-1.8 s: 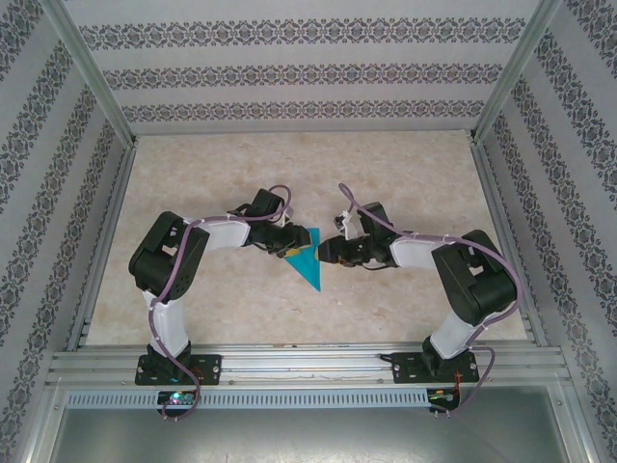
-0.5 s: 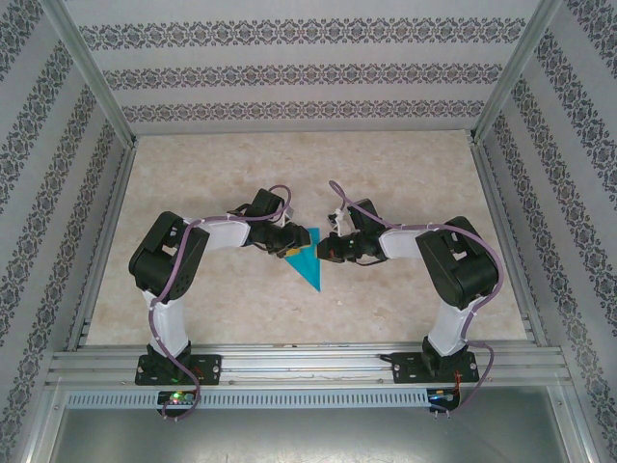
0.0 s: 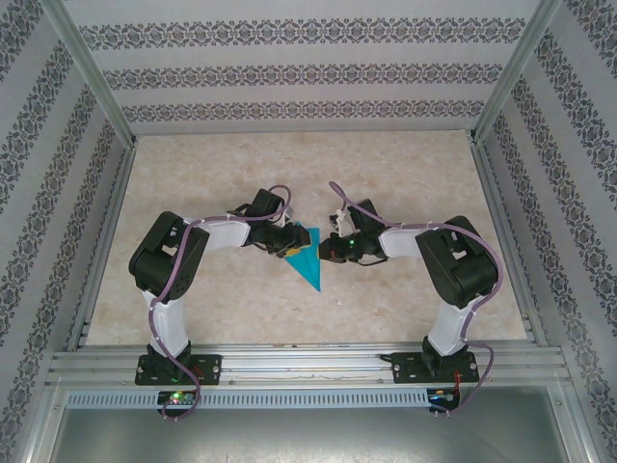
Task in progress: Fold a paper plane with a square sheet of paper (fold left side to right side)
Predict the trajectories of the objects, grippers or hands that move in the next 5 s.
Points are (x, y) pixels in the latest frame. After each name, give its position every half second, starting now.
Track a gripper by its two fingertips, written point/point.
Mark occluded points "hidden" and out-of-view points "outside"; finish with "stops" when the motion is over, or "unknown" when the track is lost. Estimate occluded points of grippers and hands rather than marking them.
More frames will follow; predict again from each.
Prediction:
robot's right gripper: (317, 256)/(317, 256) (317, 257)/(317, 257) (318, 258)/(318, 258) (318, 258)/(318, 258) (318, 258)/(318, 258) (318, 258)/(318, 258) (318, 258)/(318, 258) (316, 255)/(320, 256) (323, 258)/(323, 258) (310, 277)/(310, 277) (313, 282)/(313, 282)

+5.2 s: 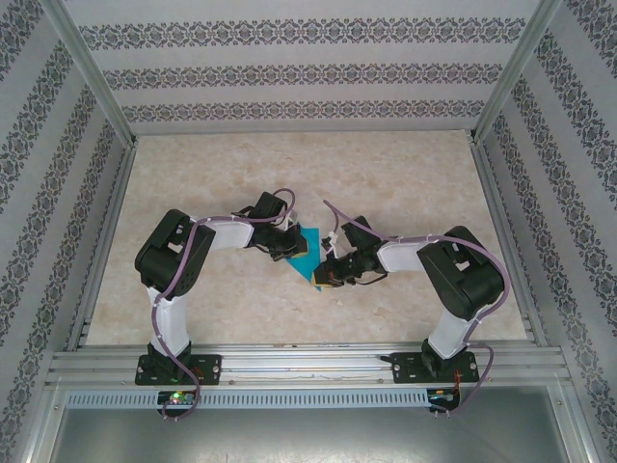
robot's right gripper: (313, 283)/(313, 283) (314, 285)/(314, 285) (316, 286)/(316, 286) (316, 286)/(316, 286) (317, 288)/(317, 288) (319, 291)/(319, 291) (323, 284)/(323, 284) (312, 270)/(312, 270) (313, 273)/(313, 273) stops

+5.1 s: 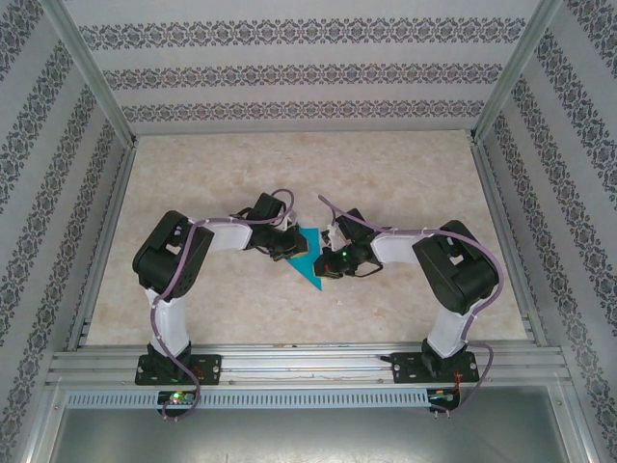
robot's left gripper: (306, 252)/(308, 252) (312, 247)/(312, 247) (312, 255)/(312, 255) (311, 253)/(311, 253) (306, 241)/(306, 241) (297, 224)/(297, 224) (289, 216)/(289, 216) (310, 246)/(310, 246) stops
robot's right gripper: (315, 276)/(315, 276) (316, 275)/(316, 275) (316, 275)/(316, 275) (316, 276)/(316, 276) (316, 276)/(316, 276) (316, 276)/(316, 276) (316, 276)/(316, 276) (316, 276)/(316, 276) (315, 275)/(315, 275) (312, 262)/(312, 262) (309, 266)/(309, 266)

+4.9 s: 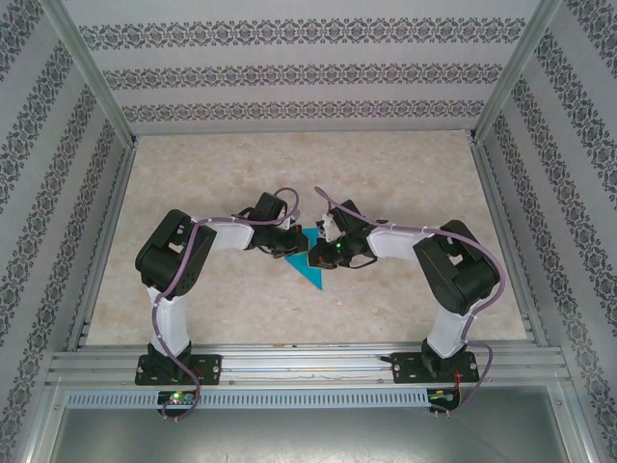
robot's right gripper: (309, 265)/(309, 265) (309, 269)/(309, 269) (310, 271)/(310, 271) (313, 277)/(313, 277) (315, 281)/(315, 281) (317, 284)/(317, 284) (318, 287)/(318, 287) (318, 290)/(318, 290) (329, 295)/(329, 295) (317, 278)/(317, 278) (315, 280)/(315, 280)

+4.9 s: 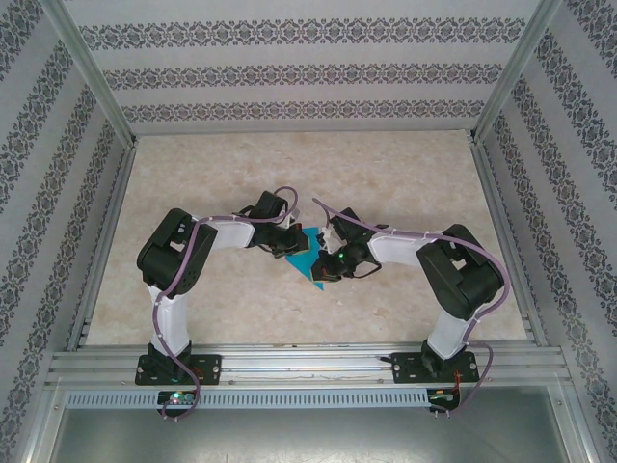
blue folded paper: (305, 252) (305, 252) (306, 250) (306, 250) (309, 235) (312, 204) (302, 202) (303, 202) (308, 202) (312, 203) (322, 205)
robot's left gripper: (308, 249)/(308, 249) (308, 248)/(308, 248) (309, 247)/(309, 247) (295, 219)/(304, 214) (271, 231)/(283, 224) (277, 195)/(284, 191) (296, 196)/(300, 193) (297, 190)/(297, 190) (303, 192)/(303, 192) (306, 195)/(307, 194) (255, 189)/(268, 186)
robot's right gripper: (313, 279)/(313, 279) (319, 282)/(319, 282) (324, 273)/(328, 274) (319, 256)/(328, 258) (315, 254)/(315, 254) (322, 212)/(322, 212) (315, 214)/(315, 214) (318, 212)/(319, 212) (318, 228)/(325, 227) (312, 214)/(313, 214) (327, 216)/(327, 216)

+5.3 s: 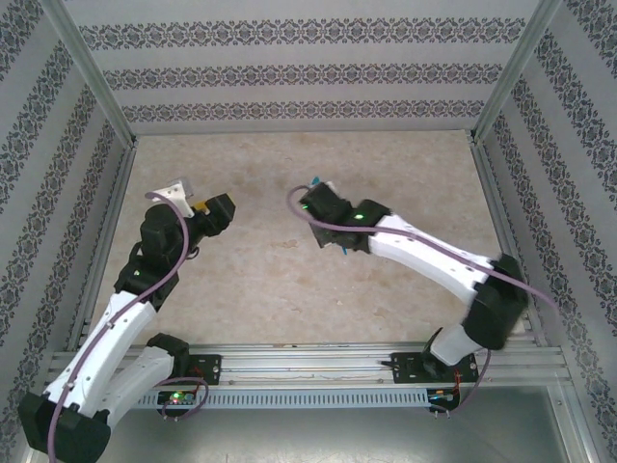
blue folded paper: (331, 214) (312, 237) (312, 241) (312, 244) (312, 245) (312, 245) (312, 245) (312, 245) (312, 249) (317, 258) (320, 261)
robot's left gripper: (207, 203)/(229, 197) (182, 216)/(206, 206) (186, 219)/(211, 208) (195, 218)/(223, 207) (214, 220)/(240, 210) (254, 239)/(275, 230) (283, 248)/(303, 240) (297, 245)/(311, 239) (305, 241)/(305, 241) (308, 256)/(308, 256) (309, 255)/(309, 255)
robot's right gripper: (330, 222)/(330, 222) (321, 240)/(321, 240) (313, 254)/(319, 247) (291, 263)/(318, 245) (295, 245)/(328, 236) (344, 232)/(372, 240) (349, 239)/(374, 249) (346, 238)/(369, 247) (340, 240)/(358, 246) (328, 250)/(341, 254) (324, 249)/(330, 250)

